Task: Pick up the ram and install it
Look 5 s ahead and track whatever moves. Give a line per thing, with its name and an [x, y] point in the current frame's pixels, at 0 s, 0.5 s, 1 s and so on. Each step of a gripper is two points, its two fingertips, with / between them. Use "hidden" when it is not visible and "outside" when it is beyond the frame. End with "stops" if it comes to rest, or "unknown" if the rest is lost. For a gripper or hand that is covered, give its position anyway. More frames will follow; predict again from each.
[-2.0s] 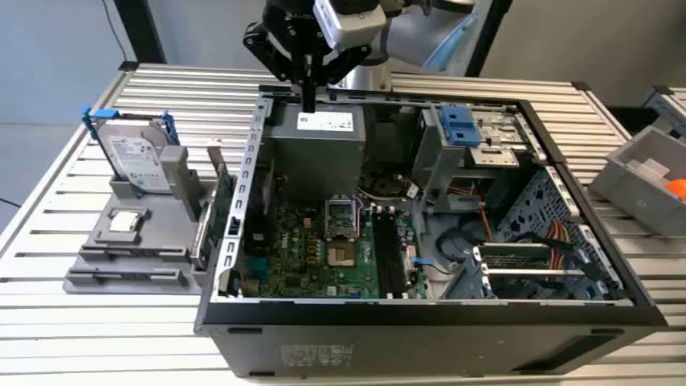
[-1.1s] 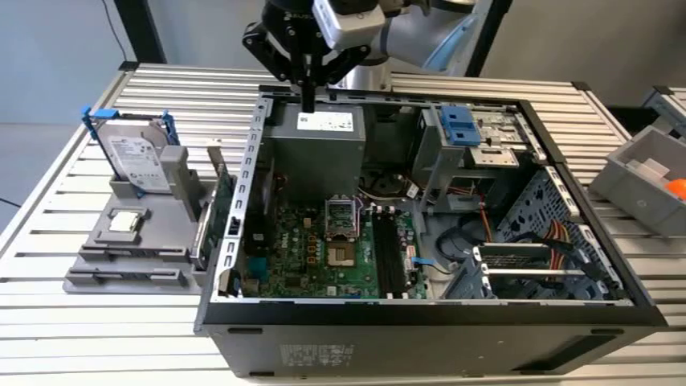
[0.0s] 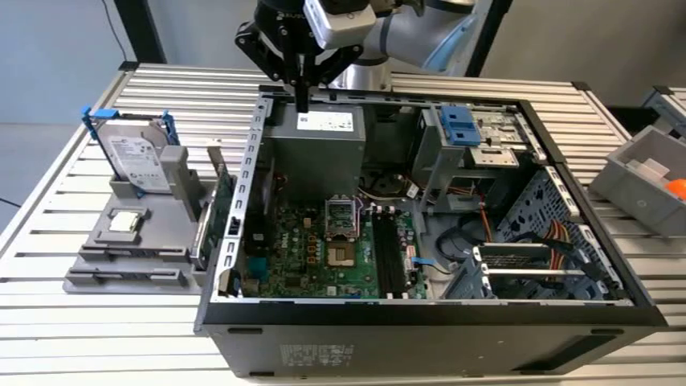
gripper: [304, 108]/[304, 108] [303, 108]/[303, 108] [299, 108]/[299, 108] [295, 108]/[295, 108] [290, 107]/[290, 107] [287, 107]/[287, 107] [284, 107]/[284, 107] [280, 107]/[280, 107] [277, 107]/[277, 107] [274, 107]/[274, 107] [270, 107]/[270, 107]

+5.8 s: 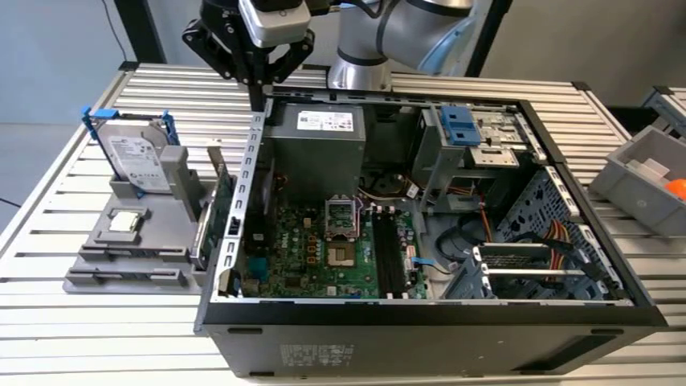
gripper: [262, 106]/[262, 106] [258, 106]/[258, 106] [253, 106]/[253, 106] [249, 106]/[249, 106] [245, 106]/[245, 106] [241, 106]/[241, 106] [237, 106]/[237, 106] [232, 105]/[232, 105] [228, 105]/[228, 105] [224, 105]/[224, 105] [220, 105]/[220, 105]

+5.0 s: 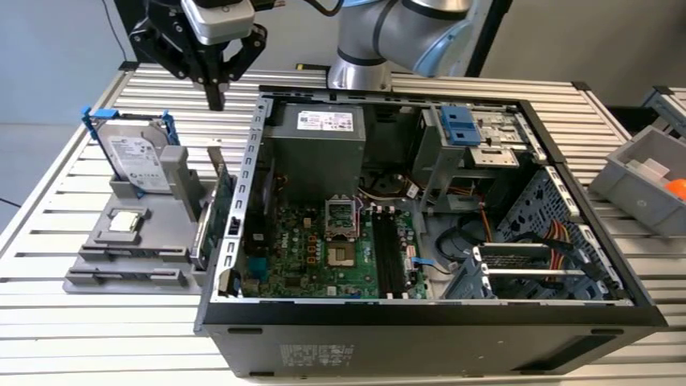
gripper: [220, 105]/[220, 105] [216, 105]/[216, 105] [211, 105]/[211, 105] [207, 105]/[207, 105] [203, 105]/[203, 105] [198, 104]/[198, 104] [193, 104]/[193, 104] [188, 104]/[188, 104] [183, 104]/[183, 104] [178, 104]/[178, 104] [173, 104]/[173, 104]

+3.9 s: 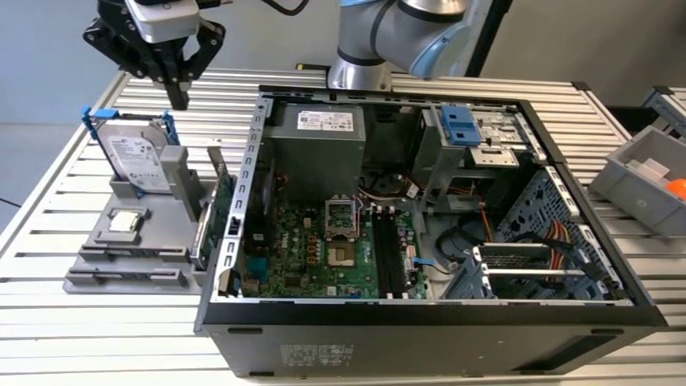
gripper: [184, 104]/[184, 104] [179, 104]/[179, 104] [174, 104]/[174, 104] [169, 104]/[169, 104] [164, 104]/[164, 104] [160, 103]/[160, 103] [155, 103]/[155, 103] [151, 103]/[151, 103] [146, 103]/[146, 103] [141, 103]/[141, 103] [138, 103]/[138, 103]

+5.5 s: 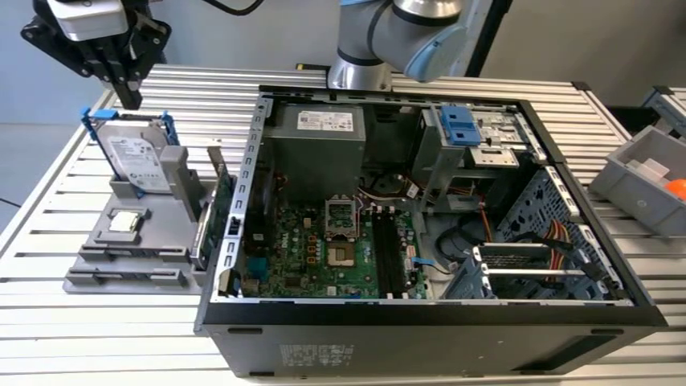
gripper: [135, 103]/[135, 103] [131, 103]/[131, 103] [125, 103]/[125, 103] [118, 102]/[118, 102] [112, 102]/[112, 102] [107, 102]/[107, 102] [106, 102]/[106, 102] [106, 102]/[106, 102] [105, 104]/[105, 104] [103, 106]/[103, 106] [101, 109]/[101, 109]

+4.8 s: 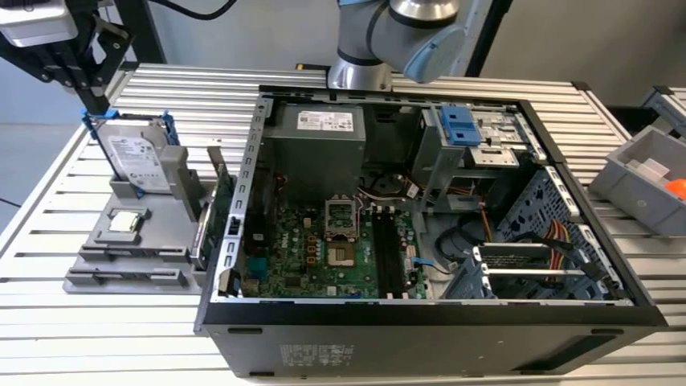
gripper: [102, 108]/[102, 108] [99, 112]/[99, 112] [96, 116]/[96, 116] [93, 120]/[93, 120] [91, 123]/[91, 123] [88, 126]/[88, 126] [86, 130]/[86, 130] [84, 133]/[84, 133] [82, 136]/[82, 136] [79, 139]/[79, 139] [77, 142]/[77, 142]

